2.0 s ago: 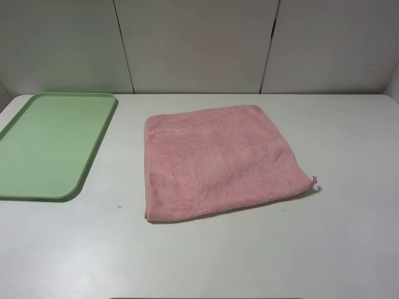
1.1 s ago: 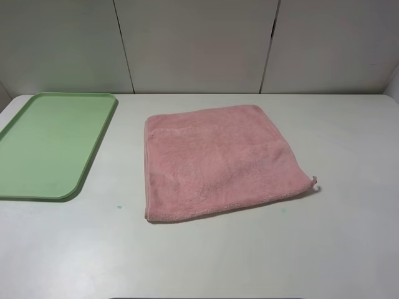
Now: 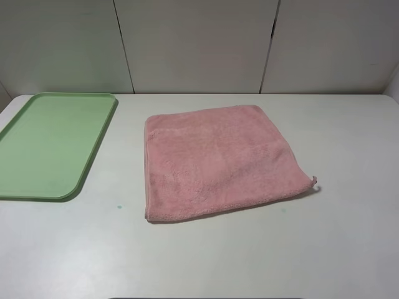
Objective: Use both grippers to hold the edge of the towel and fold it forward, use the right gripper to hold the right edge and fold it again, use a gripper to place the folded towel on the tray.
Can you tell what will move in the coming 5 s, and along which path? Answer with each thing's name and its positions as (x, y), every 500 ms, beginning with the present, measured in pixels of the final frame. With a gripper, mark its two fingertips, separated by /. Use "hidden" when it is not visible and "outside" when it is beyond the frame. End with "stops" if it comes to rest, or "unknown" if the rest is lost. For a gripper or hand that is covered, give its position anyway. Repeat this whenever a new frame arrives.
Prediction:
left gripper: outside outside (5, 204)/(0, 156) (54, 214)/(43, 149) (107, 217)/(105, 156) (124, 220)/(122, 165) (142, 224)/(138, 175) (151, 226)/(147, 180) (160, 228)/(156, 185) (162, 236)/(159, 194) (163, 240)/(159, 200)
right gripper: outside outside (313, 123)/(349, 84) (279, 160)/(301, 117) (290, 168)/(289, 118) (295, 191)/(292, 144) (300, 214)/(295, 169) (298, 219)/(292, 176) (296, 225)/(290, 182) stops

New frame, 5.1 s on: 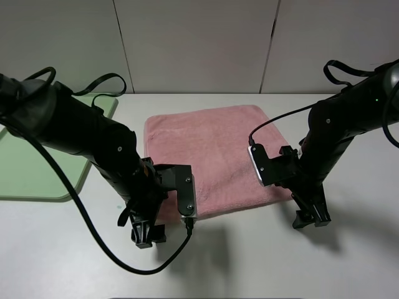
pink towel: (219, 162) (217, 166) (215, 167) (211, 173) (206, 180) (197, 191) (194, 191) (194, 186) (192, 180) (189, 175) (189, 172)
left gripper: (164, 240)/(160, 201) (165, 220)/(163, 214) (164, 216)/(163, 212) (158, 219)/(157, 215) (150, 225)/(150, 220) (135, 235)/(135, 230) (121, 234)/(122, 229) (115, 229)/(116, 224) (114, 199)/(114, 194) (112, 169)/(111, 164) (114, 163)/(113, 158)
right gripper: (294, 227)/(289, 185) (283, 211)/(277, 190) (279, 200)/(277, 193) (274, 204)/(273, 199) (268, 210)/(267, 204) (268, 223)/(267, 218) (280, 227)/(279, 221) (278, 206)/(277, 201) (262, 182)/(262, 177) (246, 157)/(246, 152) (242, 146)/(242, 141)

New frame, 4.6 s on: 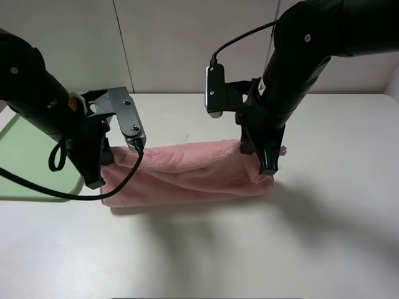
left gripper: (112, 163)/(111, 158) (114, 163)/(113, 158) (118, 158)/(116, 154) (121, 152)/(120, 149) (125, 151)/(121, 142) (125, 158)/(114, 131) (112, 156)/(100, 118) (79, 150)/(63, 105) (42, 161)/(14, 108) outside outside
right gripper: (243, 152)/(243, 148) (242, 144)/(242, 140) (241, 140)/(241, 136) (240, 136)/(240, 132) (238, 135)/(240, 129) (234, 142)/(240, 124) (236, 143)/(244, 116) (245, 148)/(257, 117) (246, 152)/(262, 119) stops

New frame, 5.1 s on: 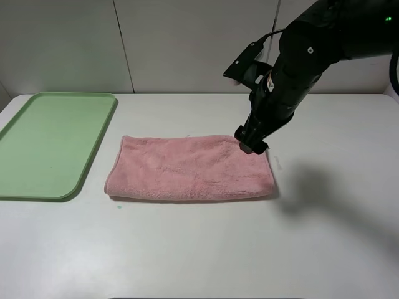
right gripper: (245, 153)/(262, 120) (242, 155)/(263, 123) (240, 157)/(265, 126) (241, 162)/(266, 132) (242, 165)/(268, 136) (236, 166)/(270, 142) (228, 161)/(273, 145) (236, 140)/(284, 137) (242, 147)/(287, 144) (245, 159)/(288, 155) (248, 167)/(288, 163)

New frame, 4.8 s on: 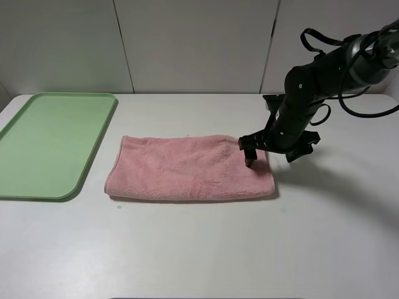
pink towel: (190, 168) (190, 168) (194, 168) (203, 168) (231, 169) (261, 168) (291, 164) (299, 160) (285, 163) (272, 167) (268, 167)
right gripper: (248, 166)/(289, 162) (247, 168)/(287, 165) (251, 168)/(276, 166) (262, 166)/(265, 166) (288, 160)/(291, 160) (316, 156)/(319, 155) (342, 143)/(346, 142) (339, 127)/(342, 127) (307, 136)/(310, 135) (276, 145)/(279, 144) (261, 152)/(266, 151)

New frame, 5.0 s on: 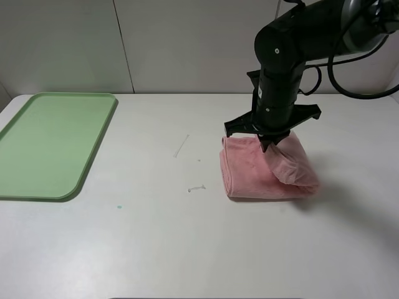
pink towel: (268, 167) (264, 166) (260, 166) stops
right gripper: (263, 151)/(266, 151) (237, 154)/(257, 154) (210, 156)/(249, 157) (202, 161)/(251, 157) (234, 163)/(287, 147) (289, 168)/(349, 144) (329, 186)/(397, 159) outside outside outside outside

